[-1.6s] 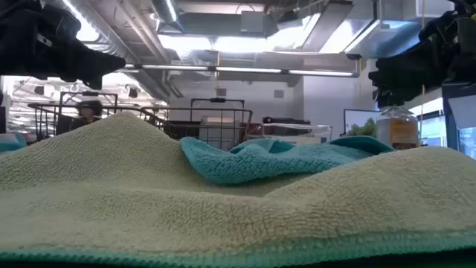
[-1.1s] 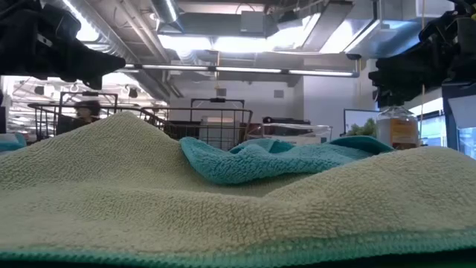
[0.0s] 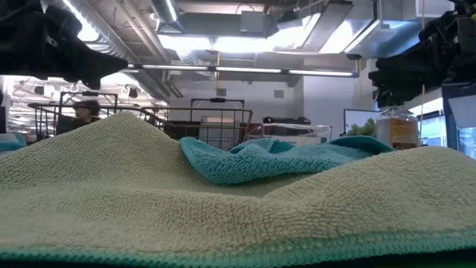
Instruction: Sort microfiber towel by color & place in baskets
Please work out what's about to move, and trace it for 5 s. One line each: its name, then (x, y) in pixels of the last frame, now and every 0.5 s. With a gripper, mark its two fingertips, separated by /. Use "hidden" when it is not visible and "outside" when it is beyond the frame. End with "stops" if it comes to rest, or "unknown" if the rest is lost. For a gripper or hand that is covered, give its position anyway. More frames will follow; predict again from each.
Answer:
light blue towel with teal trim: (16, 146) (16, 146) (16, 146) (16, 146) (16, 146) (16, 146) (16, 146) (31, 138) (105, 105) (176, 82) (190, 61)
robot's left gripper: (128, 65)/(128, 65) (131, 70)/(130, 67) (132, 62)/(128, 53) (125, 71)/(117, 62) (111, 116)/(96, 109) (118, 141)/(106, 137) (117, 164)/(104, 160) (112, 159)/(112, 159) (188, 54)/(188, 54) outside outside
robot's right gripper: (376, 65)/(369, 76) (379, 63)/(370, 74) (377, 58)/(369, 69) stops

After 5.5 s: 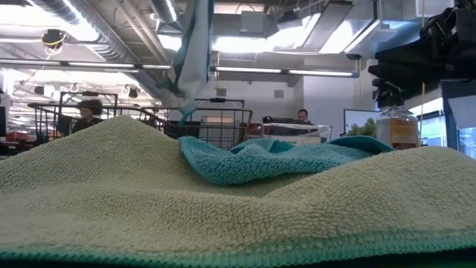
light blue towel with teal trim: (190, 56) (220, 108) (202, 122) (193, 142) stops
robot's left gripper: outside (227, 69)/(227, 69) (204, 103)/(204, 103) (202, 105)/(205, 103) (208, 88)/(209, 86) (222, 61)/(222, 58) (226, 42)/(223, 35) (227, 28)/(222, 19) stops
robot's right gripper: (376, 57)/(369, 69) (375, 63)/(369, 74) (375, 63)/(369, 74) (375, 62)/(369, 74) (375, 47)/(368, 60) (356, 60)/(352, 71) (353, 103)/(349, 108) (365, 158)/(360, 157) (365, 178)/(363, 177) (368, 161)/(367, 161) (353, 110)/(353, 110)

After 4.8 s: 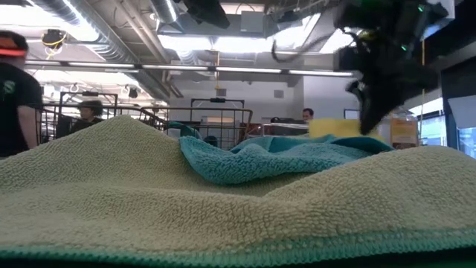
small yellow towel: (342, 136) (325, 97) (305, 72) (292, 92) (291, 122) hidden hidden hidden hidden hidden hidden
robot's left gripper: (227, 27)/(223, 17) (227, 26)/(223, 17) (228, 26)/(223, 17) (228, 26)/(223, 17) (228, 26)/(223, 17) (228, 27)/(223, 17) (228, 27)/(223, 17) (243, 29)/(239, 20) (253, 93)/(249, 87) (257, 124)/(253, 119) (254, 193)/(250, 196)
robot's right gripper: (359, 131)/(358, 131) (334, 68)/(334, 68) (312, 22)/(312, 22) (305, 70)/(305, 70) (300, 101)/(300, 101) (306, 114)/(306, 113) (298, 106)/(298, 104) (295, 104)/(297, 102) (295, 104)/(297, 101) (290, 94)/(290, 92) (293, 59)/(292, 56)

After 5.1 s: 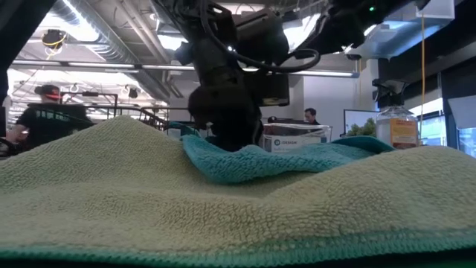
teal towel: (276, 159) (281, 156) (286, 139) (247, 81) (217, 54) (200, 85) (195, 130) stops
robot's left gripper: (252, 197)/(249, 200) (254, 192)/(253, 192) (259, 108)/(259, 108) (247, 25)/(247, 25) (216, 3)/(216, 3) (204, 59)/(204, 59) (206, 117)/(207, 117) (206, 122)/(207, 122) (204, 104)/(207, 105) (231, 64)/(233, 58) (229, 38)/(225, 25)
robot's right gripper: (297, 55)/(296, 53) (334, 49)/(328, 53) (352, 66)/(345, 69) (356, 64)/(347, 70) stops

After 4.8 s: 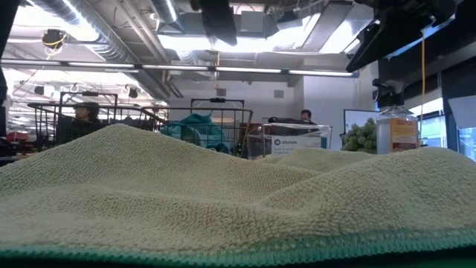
pale green towel: (231, 203) (231, 203) (231, 203) (234, 204) (235, 203) (228, 192) (240, 131) (210, 59) (167, 36) (127, 62) (113, 91)
robot's left gripper: (234, 46)/(233, 36) (224, 41)/(220, 27) (194, 107)/(193, 96) (171, 158)/(168, 152) (149, 193)/(144, 190) (159, 184)/(159, 184) (205, 54)/(205, 54) outside outside outside (121, 47)/(121, 47)

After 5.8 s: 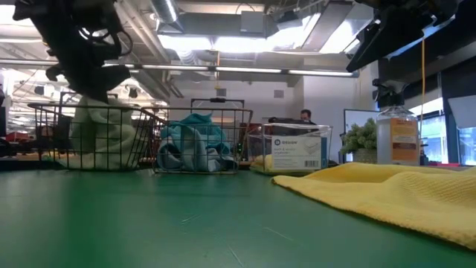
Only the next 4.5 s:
robot's left gripper: (107, 108)/(108, 108) (107, 102)/(115, 104) (105, 99)/(117, 101) (131, 61)/(142, 59) (186, 36)/(192, 26) (224, 39)/(229, 28) (228, 44)/(233, 33) stops
robot's right gripper: (358, 63)/(348, 69) (358, 63)/(348, 69) (358, 63)/(348, 69) (358, 63)/(348, 69) (370, 55)/(356, 67) (383, 47)/(367, 65) (396, 85)/(377, 102) (400, 142)/(381, 149) (406, 188)/(387, 185) (402, 193)/(387, 190)

